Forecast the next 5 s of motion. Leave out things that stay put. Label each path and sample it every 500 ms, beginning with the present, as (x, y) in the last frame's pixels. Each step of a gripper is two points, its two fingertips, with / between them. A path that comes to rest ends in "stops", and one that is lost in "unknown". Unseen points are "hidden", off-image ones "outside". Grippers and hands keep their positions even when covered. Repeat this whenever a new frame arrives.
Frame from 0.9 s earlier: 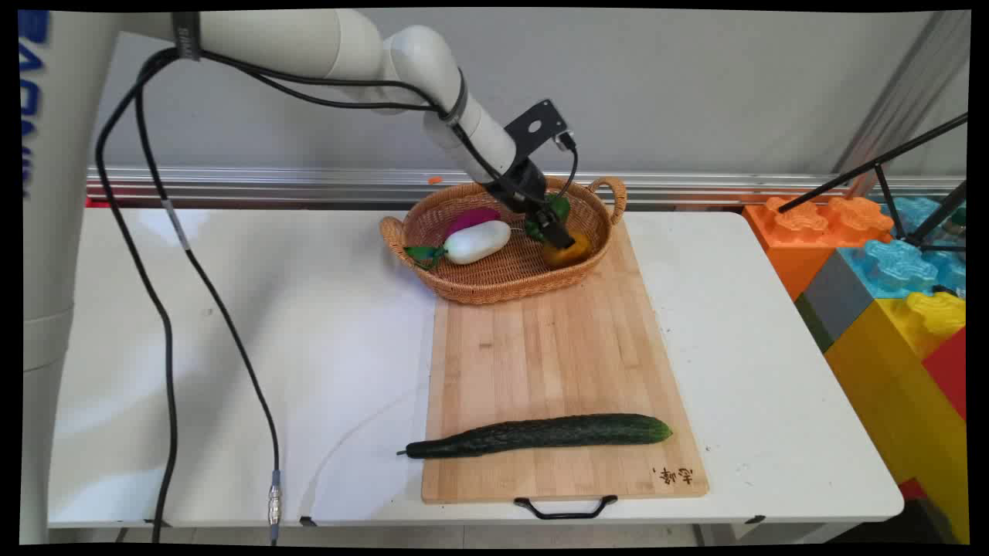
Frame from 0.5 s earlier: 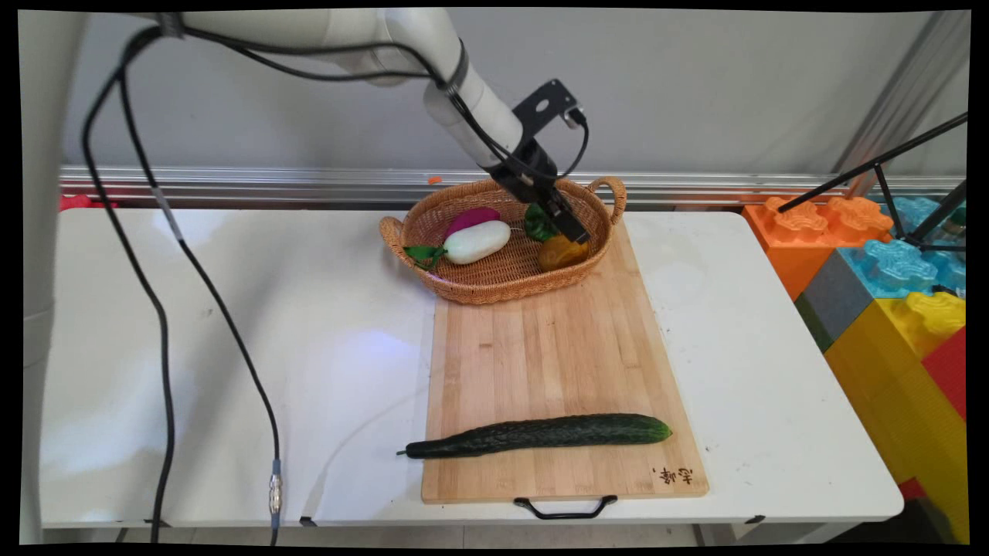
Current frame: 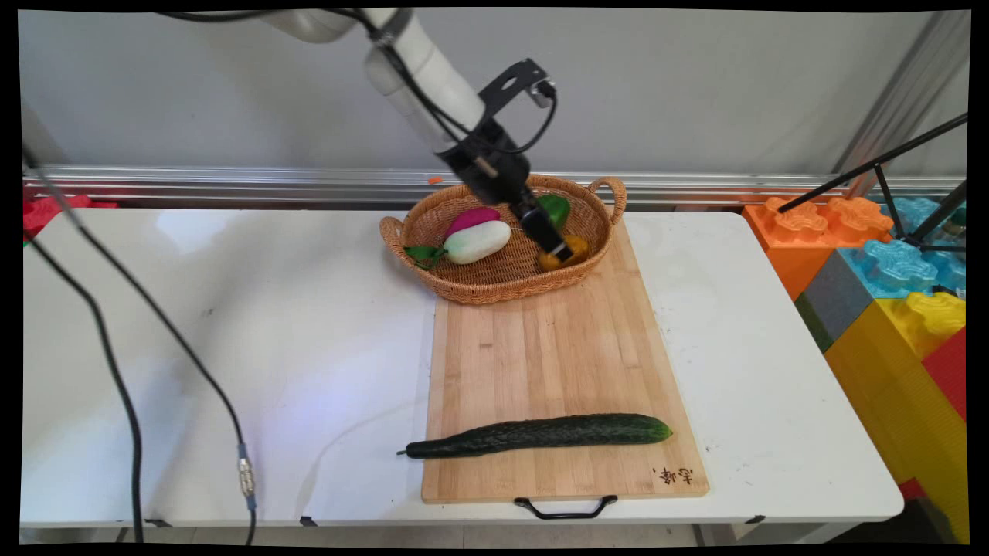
long green cucumber: (539, 434) (539, 434) (539, 434) (539, 434) (541, 435) (570, 415) (584, 332) (587, 221) (578, 212) (567, 229) (556, 245)
black robot gripper: (567, 256)/(550, 224) (530, 349)/(515, 305) (530, 398)/(518, 354) (532, 445)/(522, 401) (536, 455)/(529, 423) (564, 431)/(557, 405) (577, 347)/(570, 323) (579, 234)/(573, 215) (570, 224)/(564, 205) (559, 239)/(553, 221) (547, 254)/(542, 236)

